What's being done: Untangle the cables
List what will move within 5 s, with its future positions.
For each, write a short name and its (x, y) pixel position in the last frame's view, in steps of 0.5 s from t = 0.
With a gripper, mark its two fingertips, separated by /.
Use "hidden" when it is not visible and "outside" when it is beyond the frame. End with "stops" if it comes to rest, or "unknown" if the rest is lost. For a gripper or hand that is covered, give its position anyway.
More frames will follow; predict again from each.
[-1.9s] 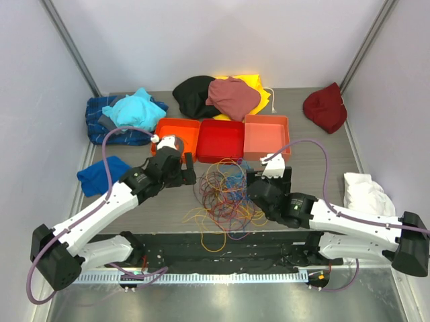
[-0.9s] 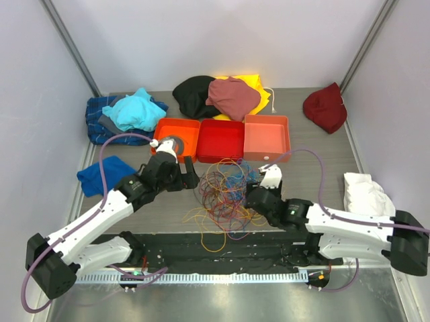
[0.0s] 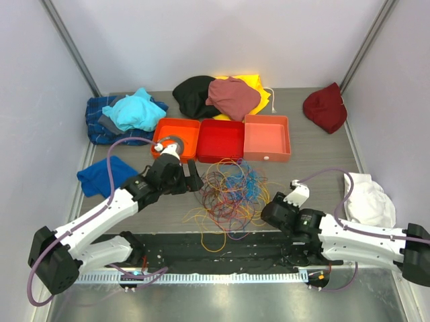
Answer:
yellow cable: (242, 201) (242, 201) (242, 196) (245, 189) (247, 186) stops
robot's right gripper: (269, 208)/(278, 211) (266, 209)/(266, 209) (260, 174)/(260, 174) (268, 117)/(268, 117) (249, 141)/(264, 141) (258, 182)/(276, 183) (270, 182)/(285, 184) (274, 182)/(278, 183) (281, 165)/(281, 165) (268, 173)/(284, 176) (269, 184)/(283, 187)

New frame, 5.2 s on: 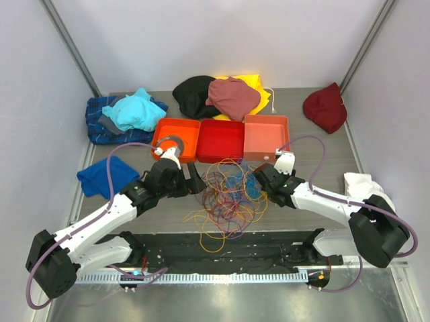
yellow cable: (247, 186) (247, 186) (250, 183) (262, 167) (277, 133) (293, 95) (280, 107) (273, 112) (265, 123) (263, 136) (265, 140)
robot's left gripper: (186, 188)/(205, 185) (186, 189)/(206, 186) (187, 189)/(206, 185) (188, 188)/(208, 184) (192, 174)/(212, 170) (192, 172)/(211, 169) (179, 179)/(199, 176) (174, 184)/(194, 181) (174, 187)/(195, 183) stops
robot's right gripper: (271, 183)/(284, 186) (272, 176)/(281, 179) (278, 176)/(278, 176) (284, 153)/(284, 153) (294, 84)/(294, 84) (302, 50)/(302, 50) (288, 73)/(288, 73) (289, 70)/(289, 70) (282, 92)/(282, 92) (270, 122)/(280, 126) (265, 131)/(277, 136)

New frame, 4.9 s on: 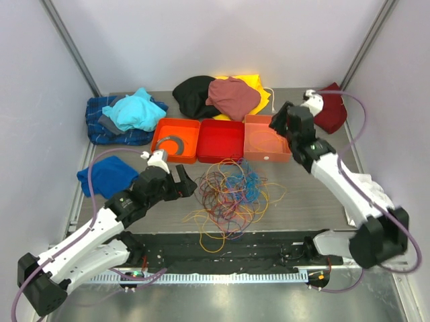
yellow cable: (242, 199) (242, 199) (242, 199) (242, 199) (242, 199) (241, 188) (220, 113) (227, 101) (228, 98) (241, 95) (253, 93)
robot's left gripper: (175, 188)/(196, 184) (180, 189)/(200, 185) (183, 188)/(203, 184) (183, 191)/(202, 186) (183, 191)/(203, 186) (181, 189)/(201, 184) (173, 177)/(192, 172) (177, 176)/(196, 172) (179, 174)/(197, 171) (169, 180)/(188, 177) (169, 185)/(189, 182)
robot's right gripper: (273, 118)/(285, 124) (258, 184)/(269, 186) (255, 197)/(266, 199) (258, 212)/(269, 215) (263, 213)/(263, 213) (242, 156)/(242, 156) (237, 97)/(237, 97) (272, 34)/(272, 34) (256, 49)/(256, 49) (297, 4)/(297, 4) (292, 26)/(292, 26)

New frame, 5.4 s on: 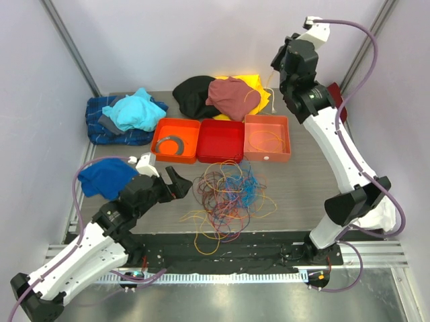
yellow cable: (263, 91) (265, 88) (267, 88) (267, 108) (264, 128) (263, 135) (264, 135) stops
robot's left gripper: (171, 186)/(191, 182) (174, 185)/(193, 182) (174, 185)/(193, 182) (175, 186)/(195, 182) (176, 190)/(195, 186) (177, 190)/(196, 186) (177, 190)/(196, 186) (177, 191)/(196, 186) (180, 191)/(200, 186) (178, 189)/(198, 184) (177, 181)/(198, 175)
robot's right gripper: (284, 49)/(284, 49) (313, 3)/(313, 3) (308, 12)/(308, 12) (298, 43)/(298, 43) (281, 108)/(281, 108) (281, 125)/(281, 125) (277, 121)/(277, 121) (269, 123)/(280, 127) (259, 110)/(271, 112) (242, 149)/(252, 149) (228, 181)/(235, 179)

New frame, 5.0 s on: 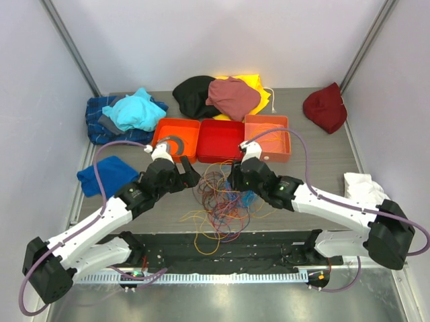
yellow cable: (206, 229) (206, 229) (206, 229) (208, 208) (221, 164) (253, 129) (266, 125) (268, 130) stops
robot's left gripper: (178, 180)/(199, 175) (169, 186)/(190, 180) (168, 188)/(188, 182) (167, 189)/(188, 183) (183, 187)/(201, 182) (191, 186)/(207, 182) (187, 188)/(202, 185) (183, 190)/(200, 187) (182, 191)/(199, 187) (183, 193)/(201, 189) (184, 193)/(202, 189)
robot's right gripper: (229, 179)/(237, 177) (211, 220)/(217, 215) (203, 224)/(208, 219) (213, 206)/(213, 206) (243, 136)/(243, 136) (269, 110)/(269, 110) (281, 94)/(281, 94) (286, 102)/(286, 102) (277, 118)/(277, 118) (271, 129)/(284, 133) (258, 154)/(270, 156)

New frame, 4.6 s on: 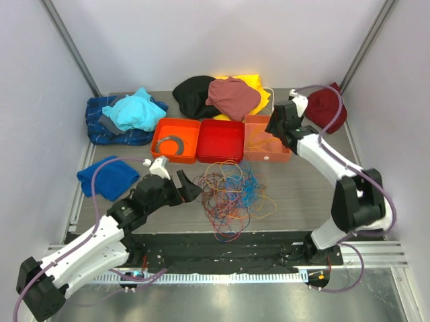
yellow cable: (239, 193) (239, 193) (239, 193) (239, 193) (239, 193) (239, 193) (237, 191) (235, 188) (214, 170) (196, 154) (208, 152)
blue cable: (241, 188) (241, 188) (241, 188) (241, 188) (241, 188) (241, 188) (241, 188) (241, 187) (239, 189) (236, 200) (236, 200)
red cable: (224, 205) (224, 205) (224, 205) (224, 205) (224, 205) (224, 205) (223, 205) (223, 205) (220, 204) (215, 207) (215, 207)
robot's left gripper: (183, 193)/(201, 189) (185, 193)/(203, 188) (222, 196)/(241, 204) (263, 197)/(279, 211) (238, 210)/(252, 223) (239, 206)/(254, 218) (248, 207)/(262, 221) (257, 210)/(257, 210) (205, 153)/(206, 153) (203, 122)/(203, 123) (204, 126)/(204, 126)
robot's right gripper: (272, 127)/(285, 131) (257, 165)/(268, 167) (252, 190)/(262, 191) (280, 170)/(291, 172) (317, 156)/(324, 161) (303, 158)/(313, 162) (303, 158)/(313, 162) (303, 159)/(312, 163) (275, 166)/(286, 167) (238, 171)/(251, 169) (252, 160)/(264, 160)

